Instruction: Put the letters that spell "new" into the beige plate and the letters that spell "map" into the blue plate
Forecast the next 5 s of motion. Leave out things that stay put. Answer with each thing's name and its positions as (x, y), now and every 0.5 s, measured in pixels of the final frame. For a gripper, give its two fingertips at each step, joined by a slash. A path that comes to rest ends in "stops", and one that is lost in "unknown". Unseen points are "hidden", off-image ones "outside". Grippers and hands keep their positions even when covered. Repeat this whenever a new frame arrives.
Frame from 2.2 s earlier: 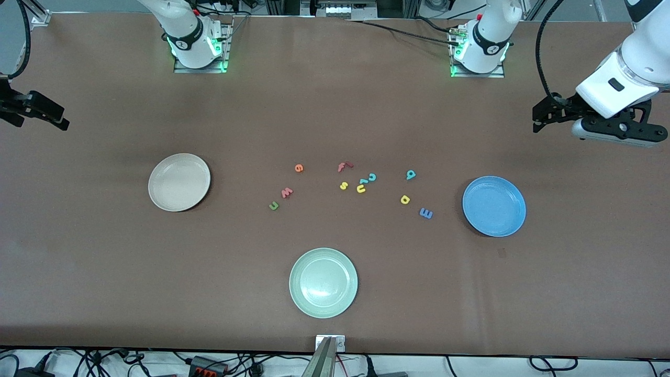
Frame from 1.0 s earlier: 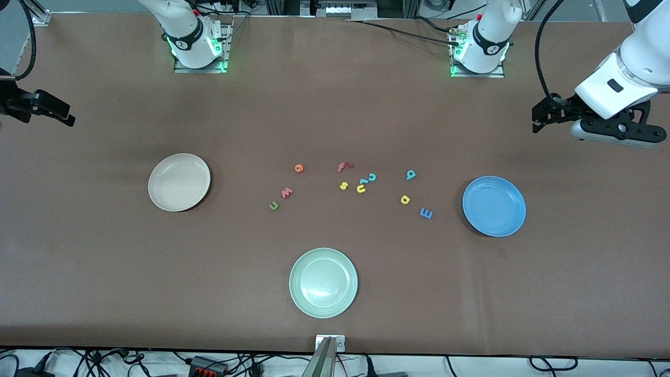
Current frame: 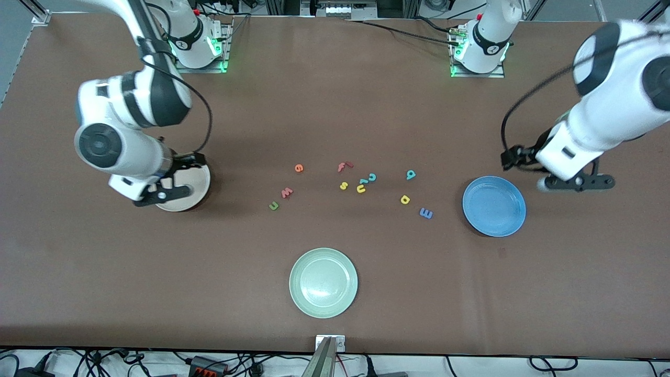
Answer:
robot's left gripper: (505, 167)/(542, 166) (458, 208)/(481, 187) (436, 218)/(451, 195) (427, 222)/(441, 199) (422, 222)/(432, 204) (422, 219)/(430, 205) (422, 218)/(426, 212) (439, 219)/(444, 212) (470, 211)/(477, 207) (493, 208)/(501, 207) (484, 208)/(504, 208)
robot's right gripper: (167, 172)/(199, 165) (216, 191)/(244, 181) (248, 205)/(273, 195) (258, 210)/(277, 202) (264, 211)/(280, 203) (269, 211)/(278, 206) (268, 213)/(275, 210) (235, 208)/(242, 206) (190, 189)/(198, 188) (182, 182)/(191, 181) (178, 189)/(207, 183)

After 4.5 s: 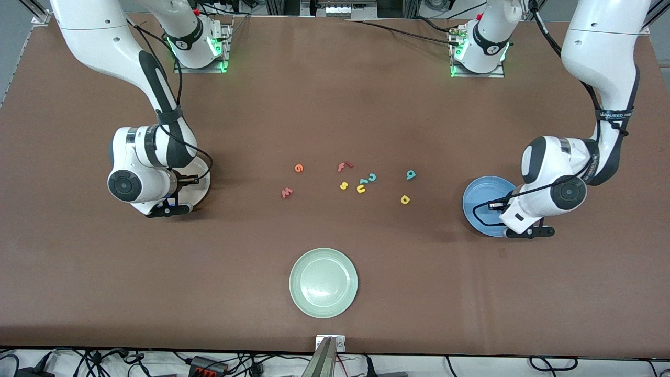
robot's left gripper: (495, 207)/(503, 207) (481, 208)/(503, 209) (434, 207)/(462, 203) (403, 209)/(421, 197) (402, 208)/(416, 197) (398, 204)/(409, 195) (401, 202)/(407, 198) (451, 202)/(459, 200) (485, 194)/(493, 194) (475, 193)/(491, 196) (446, 185)/(474, 194)
robot's right gripper: (181, 182)/(191, 180) (183, 189)/(212, 183) (253, 184)/(280, 174) (279, 171)/(305, 167) (290, 167)/(313, 169) (292, 168)/(310, 169) (297, 170)/(305, 171) (294, 174)/(302, 175) (232, 179)/(240, 180) (194, 170)/(202, 172) (185, 170)/(194, 171)

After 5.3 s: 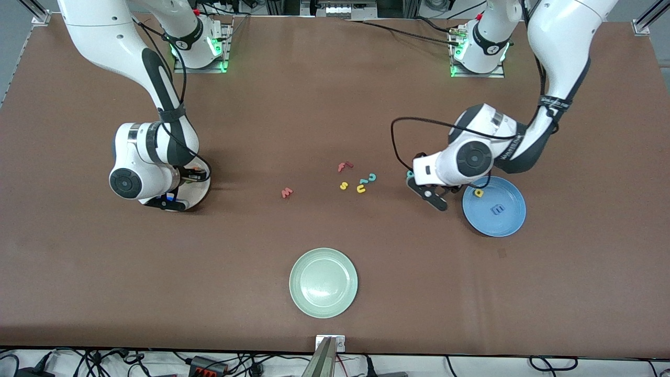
teal letter p: (410, 175) (410, 175) (410, 175) (410, 175) (410, 175) (410, 175) hidden hidden hidden hidden (487, 199)
robot's left gripper: (420, 167)/(443, 184) (408, 160)/(424, 182) (407, 165)/(418, 182) (403, 164)/(412, 180) (408, 172)/(412, 178) (417, 171)/(421, 177) (459, 179)/(466, 186) (490, 195)/(498, 199) (481, 191)/(503, 203) (501, 184)/(536, 195) (517, 173)/(556, 180)
robot's right gripper: (181, 170)/(201, 173) (215, 193)/(243, 191) (255, 188)/(280, 195) (280, 182)/(300, 196) (275, 185)/(293, 201) (279, 184)/(295, 200) (285, 191)/(291, 196) (275, 197)/(281, 201) (205, 196)/(213, 198) (168, 171)/(176, 172) (160, 171)/(172, 172)

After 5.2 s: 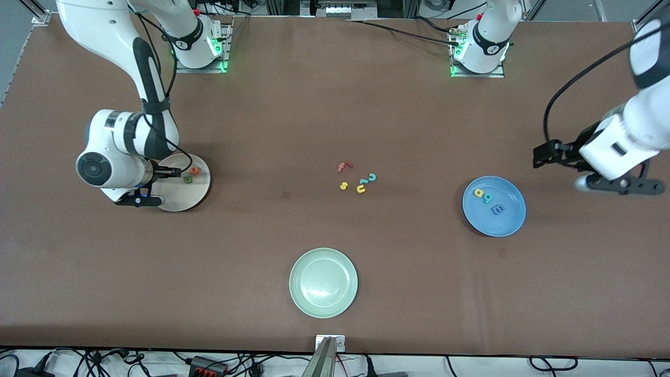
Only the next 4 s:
robot's left gripper: (536, 164)/(576, 167) (548, 150)/(589, 151) (545, 143)/(586, 145) stops
robot's right gripper: (153, 173)/(175, 173) (125, 181)/(157, 181) (118, 191)/(153, 189) (60, 168)/(100, 167) (20, 157)/(63, 158) (24, 138)/(67, 140) (41, 118)/(82, 119) stops

